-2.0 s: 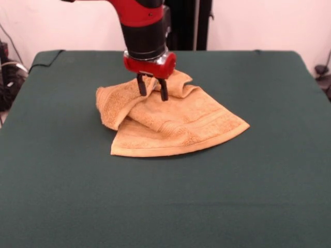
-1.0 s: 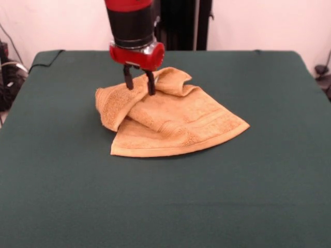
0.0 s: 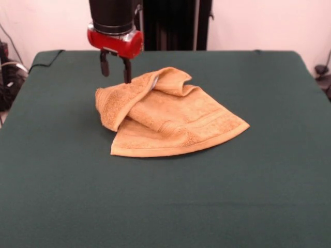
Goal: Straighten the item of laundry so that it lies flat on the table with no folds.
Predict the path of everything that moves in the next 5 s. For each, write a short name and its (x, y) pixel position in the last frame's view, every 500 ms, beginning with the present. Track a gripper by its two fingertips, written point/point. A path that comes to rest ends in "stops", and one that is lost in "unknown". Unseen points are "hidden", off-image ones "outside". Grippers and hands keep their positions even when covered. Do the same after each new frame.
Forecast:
orange towel: (164, 115) (164, 115) (164, 115) (164, 115) (165, 115) (166, 114) (166, 114) (160, 112) (156, 110) (152, 108) (150, 107)
gripper: (127, 83)/(111, 77) (136, 87)/(120, 81) (141, 89)/(125, 84) (145, 95)/(129, 90) (149, 99)/(133, 94) (156, 105)/(140, 100) (153, 108)/(137, 102) (136, 102)/(120, 95) (111, 89)/(97, 80) (95, 77)/(95, 77) (90, 74)/(90, 74)

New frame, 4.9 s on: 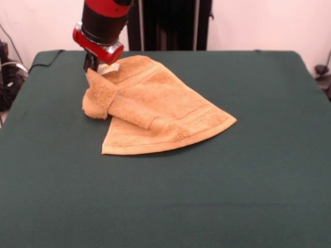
orange towel: (151, 107) (147, 106) (124, 103) (118, 105) stops
gripper: (92, 75)/(92, 75) (85, 72)/(85, 72) (62, 61)/(62, 61) (61, 59)/(55, 54) (64, 65)/(51, 54) (62, 64)/(50, 53) (66, 71)/(54, 61) (87, 84)/(73, 76) (103, 96)/(87, 89) (106, 108)/(90, 102) (105, 111)/(89, 105)

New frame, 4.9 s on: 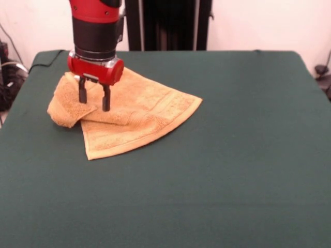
orange towel: (118, 107) (118, 107) (117, 107) (117, 107) (116, 107) (116, 107) (113, 106) (110, 106) stops
gripper: (105, 111)/(89, 105) (105, 112)/(89, 107) (94, 108)/(77, 103) (83, 103)/(67, 98) (73, 99)/(73, 99) (68, 98)/(68, 98) (48, 93)/(48, 93) (37, 86)/(37, 86) (42, 90)/(42, 90) (36, 92)/(36, 92) (32, 93)/(32, 93)

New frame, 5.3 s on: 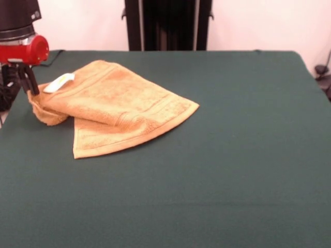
orange towel: (109, 106) (110, 107) (112, 107) (114, 107) (115, 107) (115, 107) (114, 106) (112, 106) (107, 105) (100, 104) (97, 104)
gripper: (35, 95)/(35, 95) (48, 101)/(48, 101) (69, 105)/(69, 105) (80, 104)/(80, 104) (83, 103)/(83, 103) (83, 102)/(83, 102) (76, 94)/(76, 94) (61, 84)/(61, 84) (37, 78)/(37, 78) (22, 77)/(22, 77) (15, 78)/(15, 78)

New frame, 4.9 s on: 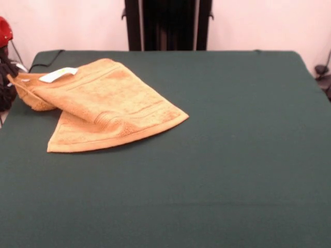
gripper: (15, 78)/(15, 78) (14, 77)/(14, 77) (18, 75)/(8, 79) (17, 74)/(2, 80) (13, 72)/outside outside outside (27, 60)/(2, 63) (17, 80)/outside outside outside

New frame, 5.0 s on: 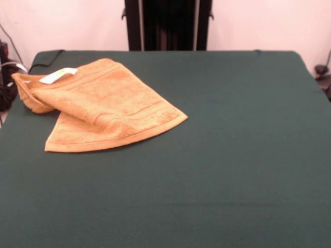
gripper: outside outside outside outside (19, 127)/outside (39, 125)/(17, 123) (35, 126)/(13, 123) (31, 136)/(8, 133) (42, 146)/(21, 143) (51, 147)/(31, 144) (66, 138)/(47, 136)

